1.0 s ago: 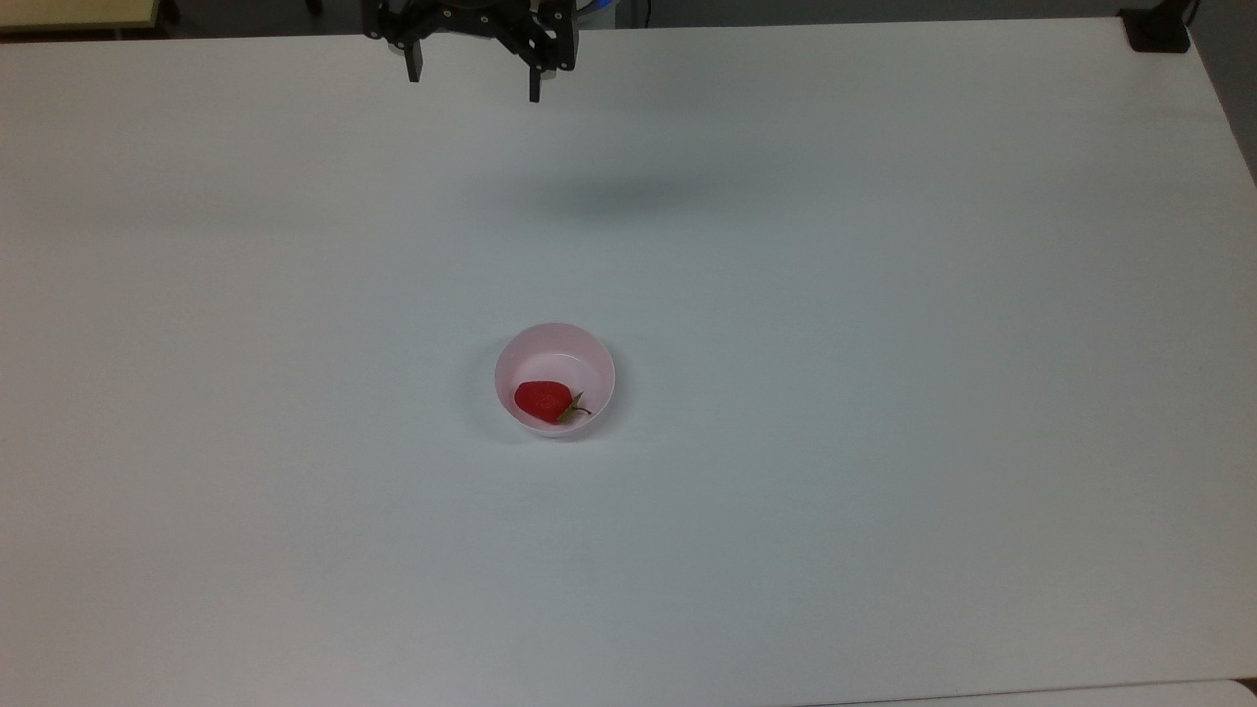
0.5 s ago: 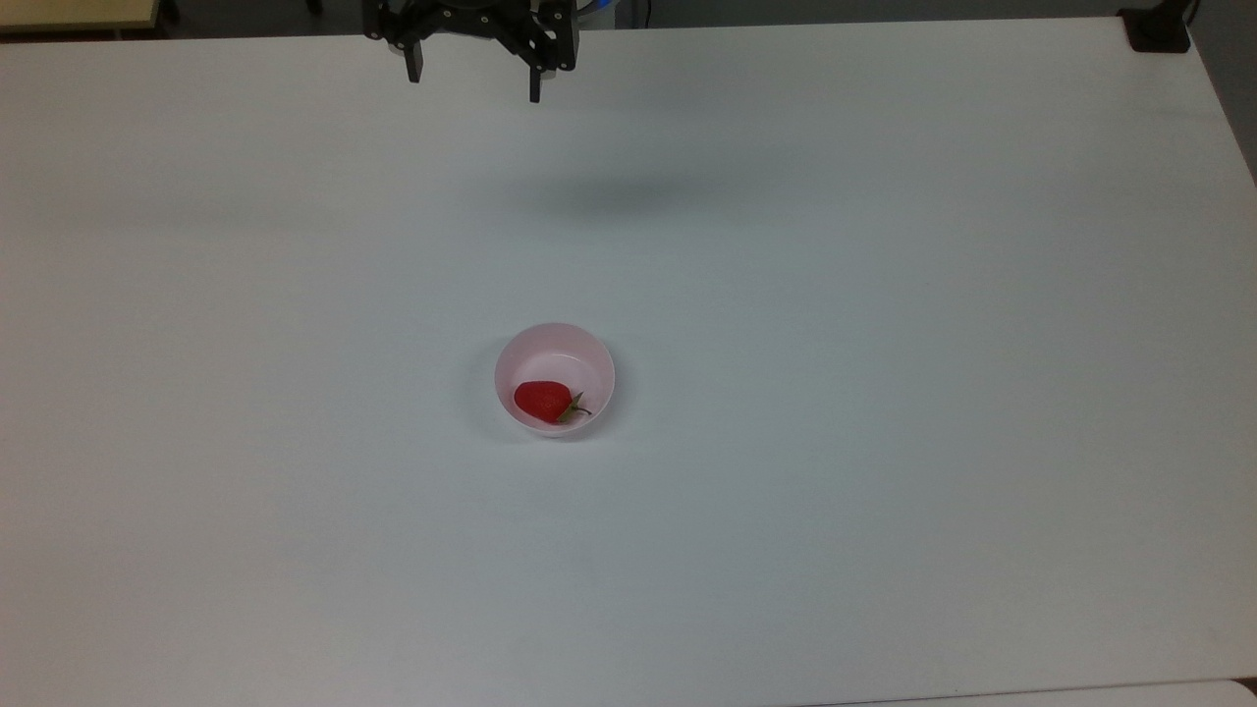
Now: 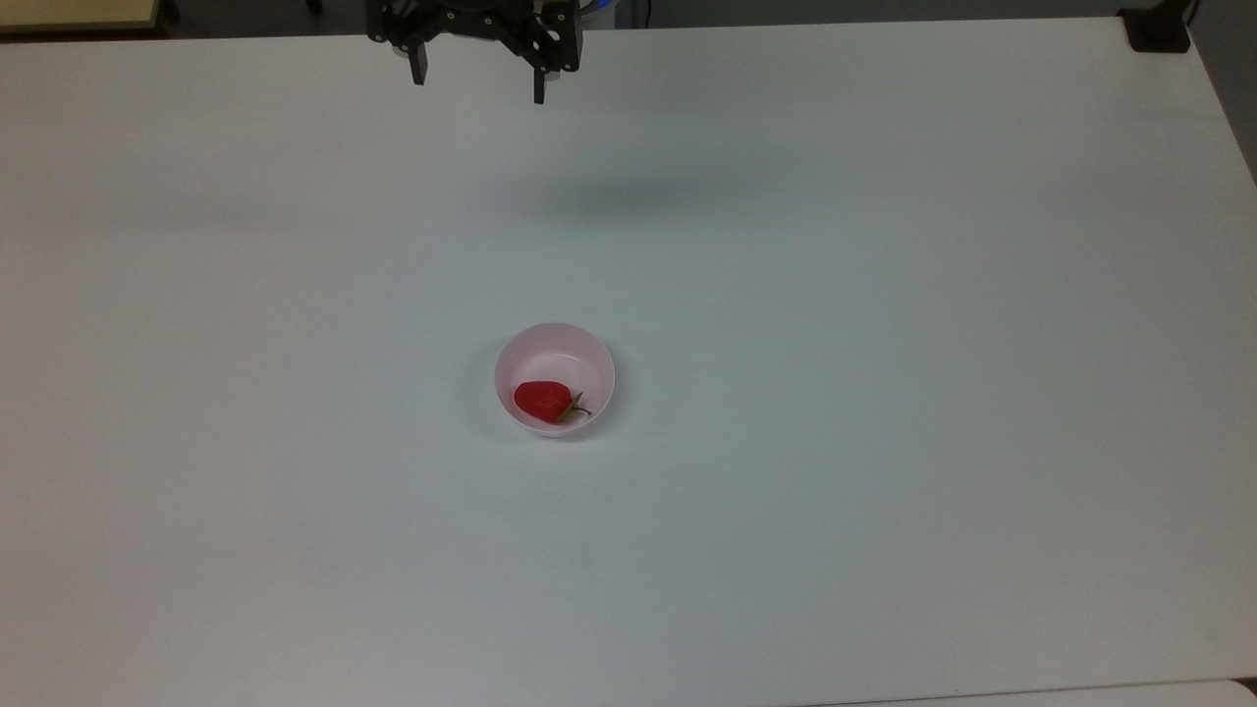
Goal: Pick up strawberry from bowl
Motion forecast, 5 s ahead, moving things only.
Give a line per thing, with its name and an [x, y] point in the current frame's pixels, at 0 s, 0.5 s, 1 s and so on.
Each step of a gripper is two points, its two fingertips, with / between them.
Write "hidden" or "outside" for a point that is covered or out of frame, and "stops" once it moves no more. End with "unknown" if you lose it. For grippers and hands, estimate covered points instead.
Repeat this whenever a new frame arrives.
gripper: [426, 79]/[534, 96] [443, 152]/[550, 165] [487, 249]/[586, 246] [503, 327]/[589, 311] [515, 367]/[585, 351] [520, 386]/[580, 371] [518, 395]/[577, 380] [527, 395]/[567, 385] [532, 396]/[558, 389] [517, 398]/[573, 384] [519, 406]/[575, 395]

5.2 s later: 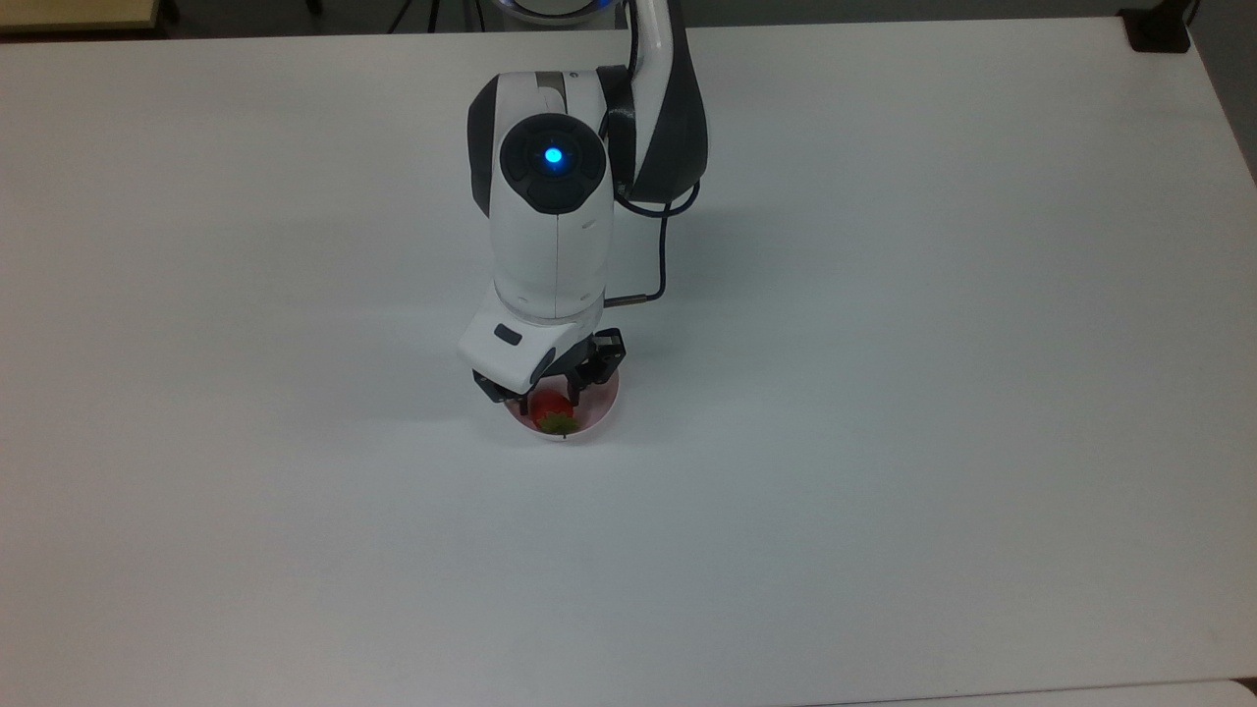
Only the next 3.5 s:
red toy strawberry: [554, 410] [550, 404] [520, 369] [394, 363] [295, 374] stops
gripper: [523, 408]/[574, 399] [528, 407]/[567, 400] [506, 358]/[547, 351] [360, 347]/[401, 341] [269, 367]/[311, 364] [251, 361]/[342, 352] [338, 207]/[445, 219] [417, 102]/[522, 122]

